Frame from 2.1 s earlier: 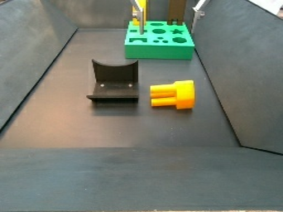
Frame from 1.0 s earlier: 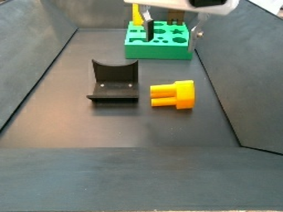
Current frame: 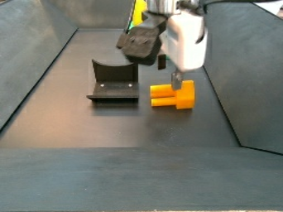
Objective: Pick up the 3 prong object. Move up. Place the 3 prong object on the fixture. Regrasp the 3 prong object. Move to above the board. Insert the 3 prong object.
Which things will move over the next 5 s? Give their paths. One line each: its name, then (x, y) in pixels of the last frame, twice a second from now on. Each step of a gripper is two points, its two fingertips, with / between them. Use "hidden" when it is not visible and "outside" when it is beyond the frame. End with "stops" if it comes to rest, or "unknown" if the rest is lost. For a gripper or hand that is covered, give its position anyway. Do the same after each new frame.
orange three-prong object: (174, 95) (174, 95) (174, 95) (174, 95) (174, 95) (173, 95) (172, 94) (171, 90) (173, 73) (176, 54) (177, 31)
gripper: (161, 70)/(175, 87) (165, 80)/(167, 99) (169, 88)/(166, 109) (166, 91)/(163, 111) (163, 91)/(161, 112) (162, 96)/(161, 105) (159, 94)/(158, 103) (159, 90)/(157, 99) (160, 75)/(159, 84) (161, 56)/(160, 65) (164, 32)/(163, 40)

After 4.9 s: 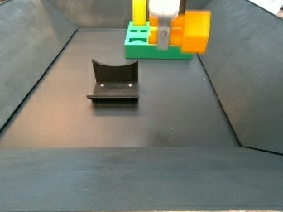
orange three-prong object: (181, 32) (163, 29) (143, 32) (131, 29) (118, 19) (113, 13) (112, 15) (113, 35) (113, 54) (114, 73) (114, 73)
gripper: (164, 37)/(163, 44) (148, 36)/(150, 43) (126, 37)/(133, 43) (119, 38)/(130, 44) (104, 28)/(120, 33) (102, 26)/(121, 28) (103, 27)/(122, 27) (108, 49)/(124, 48) (109, 71)/(124, 71) (108, 86)/(122, 86) (97, 79)/(129, 79)

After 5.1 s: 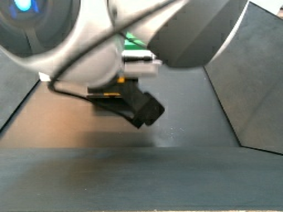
gripper: (96, 74)/(129, 74) (91, 52)/(128, 51) (90, 25)/(127, 23) (93, 7)/(129, 4) (93, 9)/(129, 5) (92, 10)/(130, 5) (92, 7)/(131, 5) (92, 5)/(132, 3) (96, 25)/(134, 21) (100, 51)/(134, 48) (101, 70)/(133, 68)

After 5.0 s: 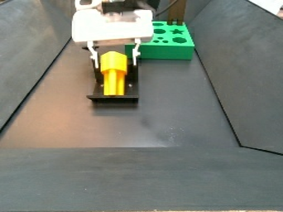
orange three-prong object: (114, 73) (109, 62) (99, 37) (89, 11) hidden hidden hidden hidden hidden hidden (164, 6)
gripper: (101, 70)/(133, 68) (104, 61)/(118, 61) (93, 32)/(109, 33) outside outside outside outside outside outside outside outside

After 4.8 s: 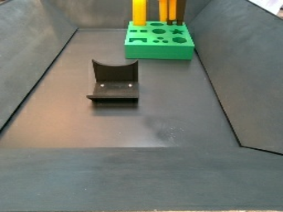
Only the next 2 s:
orange three-prong object: (168, 3) (160, 10) (157, 18) (161, 22) (164, 29)
gripper: outside (156, 3)/(164, 5) (155, 12)/(161, 15) (160, 16)/(165, 19) (160, 22)/(166, 26)

